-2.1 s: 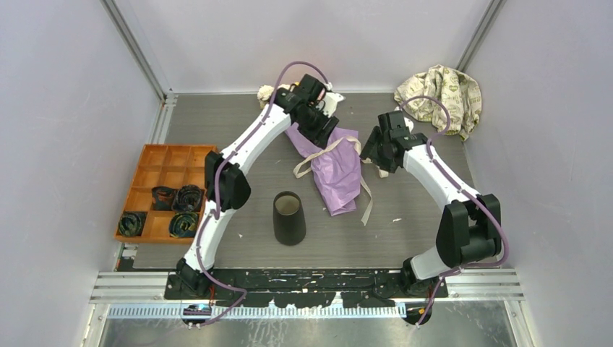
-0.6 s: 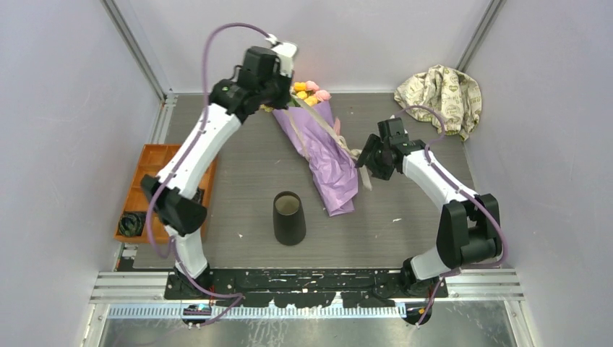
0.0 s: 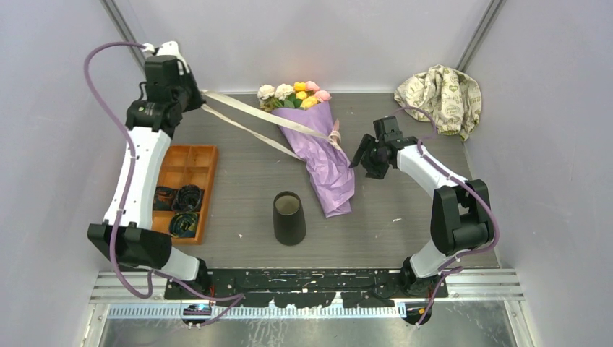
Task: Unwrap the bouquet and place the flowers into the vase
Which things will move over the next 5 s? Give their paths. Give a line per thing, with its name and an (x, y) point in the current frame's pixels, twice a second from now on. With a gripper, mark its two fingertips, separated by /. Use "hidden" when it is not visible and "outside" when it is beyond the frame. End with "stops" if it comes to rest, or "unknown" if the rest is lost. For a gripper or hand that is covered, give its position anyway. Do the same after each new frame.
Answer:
cream ribbon: (270, 122) (232, 150) (222, 164) (224, 167) (224, 167) (224, 167) (224, 167) (223, 167) (220, 167) stops
purple and pink wrapping paper: (319, 153) (320, 153) (321, 153) (313, 147) (305, 154) (303, 158) (302, 158) (300, 159) (293, 162) stops
robot's left gripper: (199, 95)/(200, 94) (155, 89)/(156, 88) (190, 133)/(207, 127) (202, 131)/(216, 125) (207, 134)/(219, 128) (208, 135)/(220, 129) (208, 96)/(221, 89) (257, 144)/(266, 142) (247, 167)/(255, 165) (244, 173)/(252, 171) (242, 178)/(250, 176)
robot's right gripper: (352, 167)/(366, 175) (351, 162)/(366, 170) (350, 166)/(358, 171) (339, 154)/(339, 154) (281, 152)/(285, 153) (267, 164)/(283, 171) (279, 141)/(299, 145) (302, 152)/(324, 152) (300, 165)/(321, 163) (296, 181)/(313, 177) (321, 169)/(321, 169)

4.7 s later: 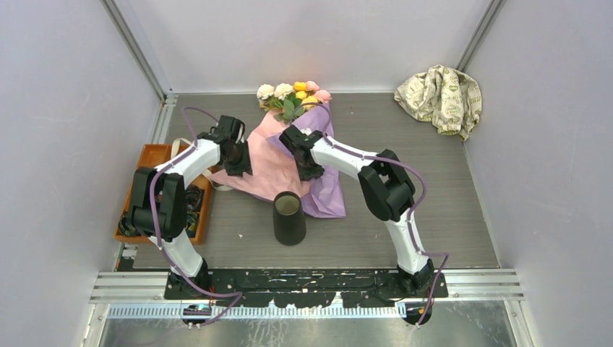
purple and pink wrapping paper: (290, 163) (292, 163) (305, 162) (313, 160) stops
robot's right gripper: (309, 179)/(316, 177) (331, 157)/(331, 157) (379, 165)/(382, 166) (385, 166)/(400, 168) (338, 172)/(354, 178) (330, 186)/(345, 192) (342, 178)/(357, 184) (340, 193)/(344, 194) (341, 185)/(344, 186) (345, 211)/(349, 213) (348, 184)/(348, 184)

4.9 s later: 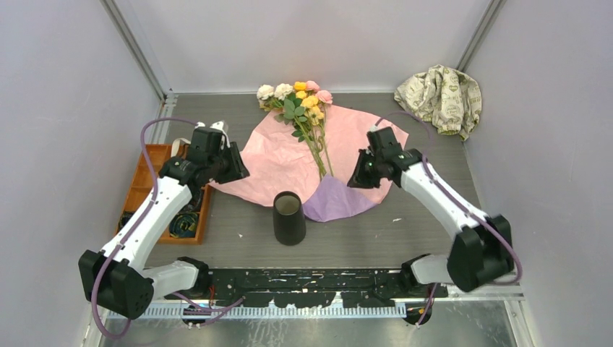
purple and pink wrapping paper: (314, 160) (314, 160) (314, 160) (314, 160) (316, 163) (319, 169) stops
robot's right gripper: (349, 185)/(350, 186) (343, 188)/(343, 188) (347, 168)/(347, 168) (344, 191)/(344, 191) (334, 210)/(335, 210) (339, 238)/(340, 239) (337, 238)/(343, 239) (322, 159)/(333, 159) (312, 134)/(319, 134) (306, 138)/(313, 137) (306, 144)/(308, 144)

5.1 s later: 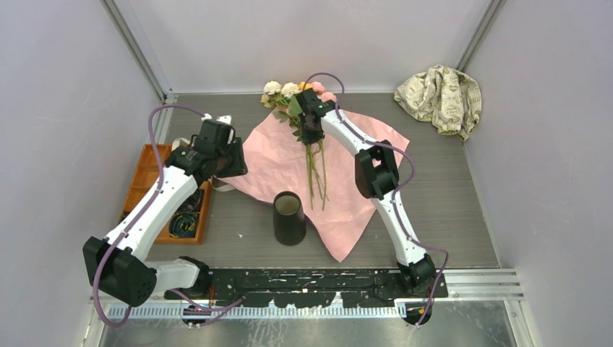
peach rose stem: (301, 136) (309, 146) (320, 170) (320, 171) (320, 173) (317, 154) (305, 121) (283, 95) (277, 79) (275, 86) (274, 104)
white rose stem: (299, 126) (310, 125) (331, 157) stops
yellow flower stem: (311, 132) (305, 133) (322, 158) (326, 160) (335, 164) (341, 166) stops
pink rose stem: (323, 132) (325, 135) (338, 146) stops
robot's left gripper: (236, 171)/(247, 169) (248, 170)/(258, 168) (252, 173)/(262, 171) (250, 174)/(260, 172) (249, 175)/(259, 173) stops
robot's right gripper: (306, 144)/(308, 144) (318, 141)/(319, 141) (337, 174)/(349, 174) (324, 167)/(336, 166) (321, 175)/(325, 174) (319, 163)/(320, 163) (308, 132)/(308, 132) (279, 115)/(279, 115) (273, 100)/(274, 100) (270, 108)/(270, 108) (275, 139)/(275, 139)

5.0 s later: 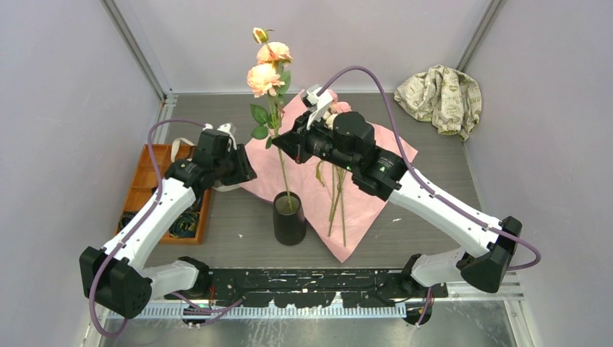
peach rose stem: (274, 105) (276, 126) (310, 120) (280, 134) (291, 134) stops
white rose stem: (335, 158) (335, 158) (335, 158) (335, 158) (335, 158) (335, 158) (335, 158) (335, 158) (335, 158) (335, 140) (337, 99)
robot's left gripper: (246, 177)/(256, 175) (246, 178)/(256, 175) (253, 178)/(263, 175) (254, 179)/(263, 177) (254, 179)/(264, 177) (249, 161)/(259, 158) (243, 150)/(255, 148) (240, 157)/(252, 155) stops
robot's right gripper: (275, 140)/(275, 140) (267, 163)/(282, 152) (281, 158)/(306, 140) (273, 170)/(295, 151) (307, 156)/(337, 144) (350, 140)/(381, 147) (331, 156)/(349, 158) (330, 151)/(339, 152) (335, 156)/(339, 156) (337, 142)/(337, 142) (337, 101)/(337, 101)

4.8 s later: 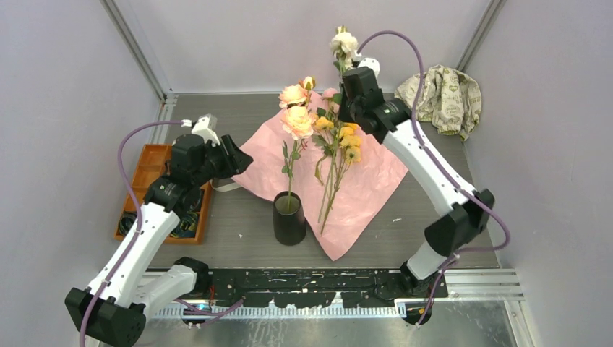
white rose stem: (338, 107) (334, 82) (316, 76) (293, 81) (272, 105) (252, 146) (270, 146) (307, 153) (315, 141) (312, 133) (312, 133)
robot's left gripper: (239, 160)/(251, 157) (239, 160)/(250, 157) (237, 162)/(249, 159) (235, 165)/(247, 162) (235, 166)/(247, 163) (236, 168)/(247, 165) (236, 168)/(247, 165) (232, 167)/(244, 164) stops
robot's right gripper: (343, 111)/(343, 111) (333, 92)/(333, 92) (322, 89)/(322, 89) (294, 96)/(294, 96) (278, 132)/(278, 132) (269, 167)/(279, 160) (295, 174)/(313, 164) (344, 157)/(371, 159) (356, 163)/(383, 169) (352, 180)/(375, 186) (351, 174)/(367, 182)

